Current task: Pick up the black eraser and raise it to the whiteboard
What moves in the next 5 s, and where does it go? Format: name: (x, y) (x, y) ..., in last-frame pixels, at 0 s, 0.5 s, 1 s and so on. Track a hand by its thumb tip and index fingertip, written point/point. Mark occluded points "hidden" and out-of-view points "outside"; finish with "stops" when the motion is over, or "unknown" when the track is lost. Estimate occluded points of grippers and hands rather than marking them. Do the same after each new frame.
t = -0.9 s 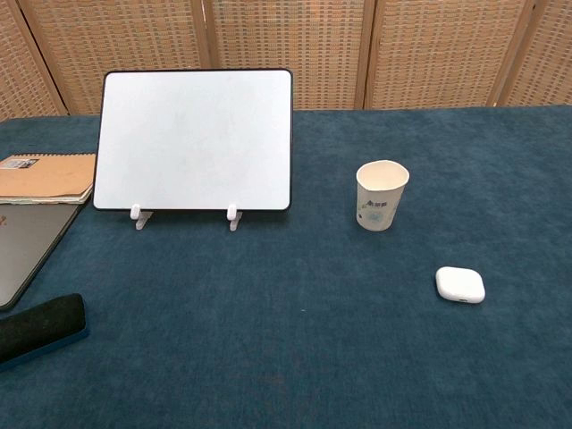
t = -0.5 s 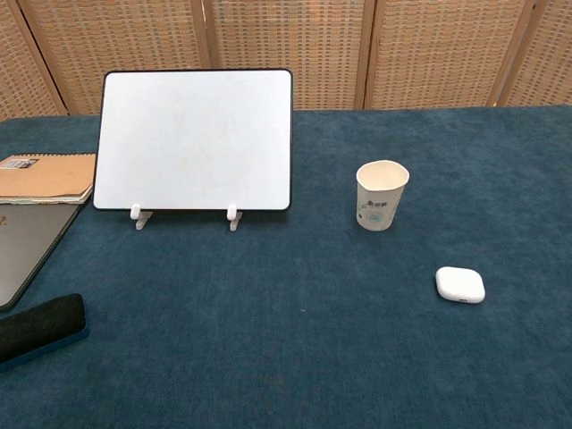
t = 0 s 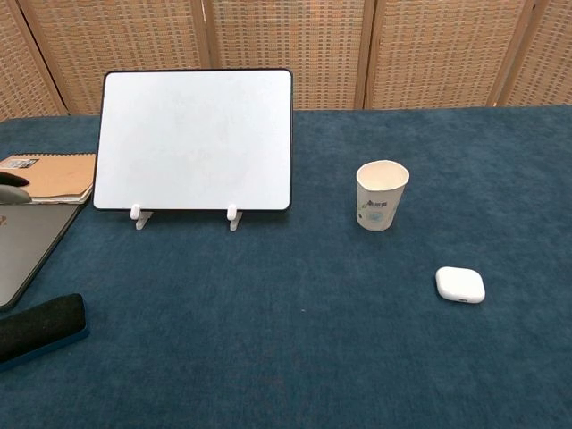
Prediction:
black eraser with blue base: (36, 332) (36, 332) (38, 332) (41, 330) (46, 299) (76, 101) (103, 101) (115, 107) (122, 113) (127, 115) (128, 115)
five-fingered robot hand: (0, 268)/(31, 199) (0, 331)/(80, 255) (0, 363)/(99, 290) (0, 376)/(101, 311) (6, 350)/(105, 273) (70, 152)/(113, 63) (105, 146)/(133, 67) (122, 148)/(141, 74) (126, 151)/(146, 68) (128, 154)/(148, 65) (131, 150)/(152, 57)

